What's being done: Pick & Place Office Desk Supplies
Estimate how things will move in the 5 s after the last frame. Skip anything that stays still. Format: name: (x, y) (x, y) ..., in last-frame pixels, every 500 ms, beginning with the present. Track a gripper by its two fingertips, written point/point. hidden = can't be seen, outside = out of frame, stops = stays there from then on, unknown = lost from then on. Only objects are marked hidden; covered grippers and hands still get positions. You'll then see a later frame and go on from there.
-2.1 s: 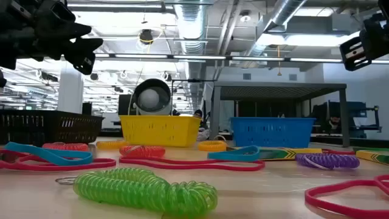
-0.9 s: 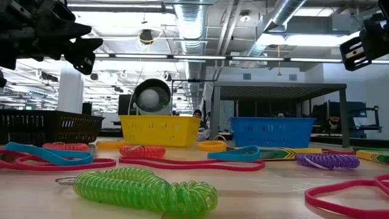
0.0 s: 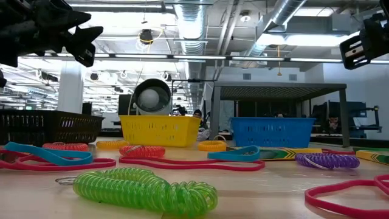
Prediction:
robot's left gripper: (102, 29)/(92, 18) (102, 23)/(91, 11) (102, 20)/(91, 7) (118, 48)/(114, 37) (121, 26)/(114, 14) (132, 30)/(128, 18) (137, 30)/(132, 19) (138, 34)/(134, 23) (137, 37)/(133, 27) stops
robot's right gripper: outside/(369, 24) outside/(366, 18) outside/(359, 15) outside/(337, 17) outside (342, 2)/(335, 9) (366, 63)/(366, 66) (372, 64)/(373, 72) (381, 108)/(380, 112) outside outside/(386, 144)

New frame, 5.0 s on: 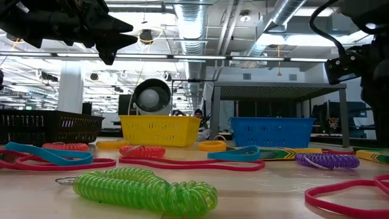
yellow Crayola crayon box: (376, 156) (376, 156) (376, 156) (376, 156) (376, 153) (368, 137) (341, 113) (304, 87) (272, 78) (264, 94) (263, 106)
robot's right gripper: outside/(386, 144) outside/(386, 144) outside outside outside (386, 116)/(386, 116) (352, 74)/(352, 74) (320, 54)/(320, 54) (290, 56)/(290, 56) (278, 76)/(278, 76) (278, 93)/(278, 93)

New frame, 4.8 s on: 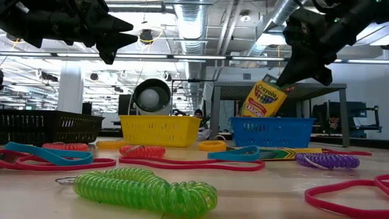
yellow Crayola crayon box: (262, 103) (265, 109) (268, 115) (271, 119) (273, 122) stops
robot's right gripper: (277, 86)/(277, 86) (281, 99)/(281, 99) (279, 97)/(285, 104) (285, 98)/(290, 105) (286, 101)/(294, 110) (285, 107)/(296, 114) (293, 78)/(300, 88) (335, 73)/(333, 82) (345, 119)/(340, 121) (350, 143)/(342, 141) (356, 161)/(347, 155)

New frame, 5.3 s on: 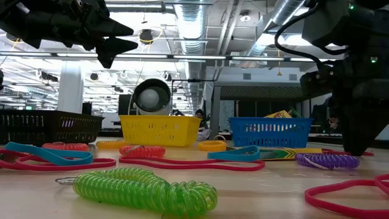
red rubber band: (344, 152) (354, 153) (348, 120) (302, 61) (251, 35) (211, 29) (205, 20) (202, 17) (199, 18) (192, 13) (190, 14)
robot's left gripper: (137, 45)/(133, 33) (137, 45)/(133, 33) (137, 41)/(133, 28) (142, 21)/(133, 6) (183, 23)/(175, 3) (205, 29)/(198, 9) (206, 20)/(202, 5) (204, 13)/(204, 13) (205, 19)/(205, 19) (189, 14)/(189, 14) (186, 18)/(186, 18)
robot's right gripper: (353, 160)/(349, 157) (358, 154)/(358, 154) (354, 103)/(354, 103) (307, 28)/(307, 28) (255, 10)/(255, 10) (216, 3)/(216, 3) outside outside outside outside outside

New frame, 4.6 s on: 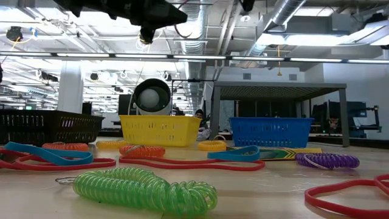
red rubber band: (190, 12) (190, 14) (180, 23) (170, 59) (167, 93) (164, 117) (164, 118) (163, 126) hidden hidden hidden
robot's left gripper: (187, 18)/(187, 18) (186, 18)/(186, 18) (185, 19)/(185, 19) (181, 40)/(181, 40) (172, 68)/(172, 68) (171, 95)/(171, 95) (168, 96)/(169, 95) (166, 98)/(171, 91) (159, 49)/(159, 31) (130, 89)/(128, 80) (118, 119)/(112, 115)
robot's right gripper: outside outside outside/(209, 13) (212, 7)/(216, 27) (219, 3)/(221, 25) (244, 12)/(246, 32) (263, 39)/(266, 57) (263, 33)/(264, 51) (267, 39)/(267, 55) (271, 41)/(271, 57) (281, 41)/(278, 56)

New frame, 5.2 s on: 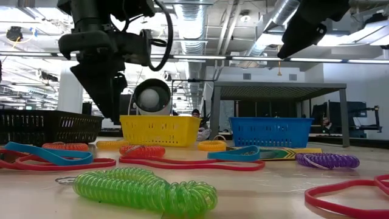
yellow-orange spiral coil keychain: (112, 145) (112, 145) (112, 145) (111, 145) (117, 126) (122, 79) (98, 52) (64, 65) (56, 86) (53, 105) hidden
robot's left gripper: (117, 122)/(111, 117) (119, 124)/(114, 122) (111, 147)/(103, 150) (110, 151)/(106, 153) (110, 141)/(110, 141) (127, 65)/(127, 65) (111, 23)/(111, 23) (59, 57)/(59, 57) (59, 84)/(59, 84) (54, 104)/(54, 104) (51, 120)/(51, 120)
robot's right gripper: (283, 44)/(280, 58) (282, 43)/(279, 57) (282, 43)/(279, 57) (283, 43)/(279, 57) (283, 43)/(279, 57) (282, 42)/(278, 57) (282, 42)/(278, 56) (273, 42)/(272, 56) (274, 41)/(272, 56) (281, 36)/(277, 53) (279, 33)/(275, 51)

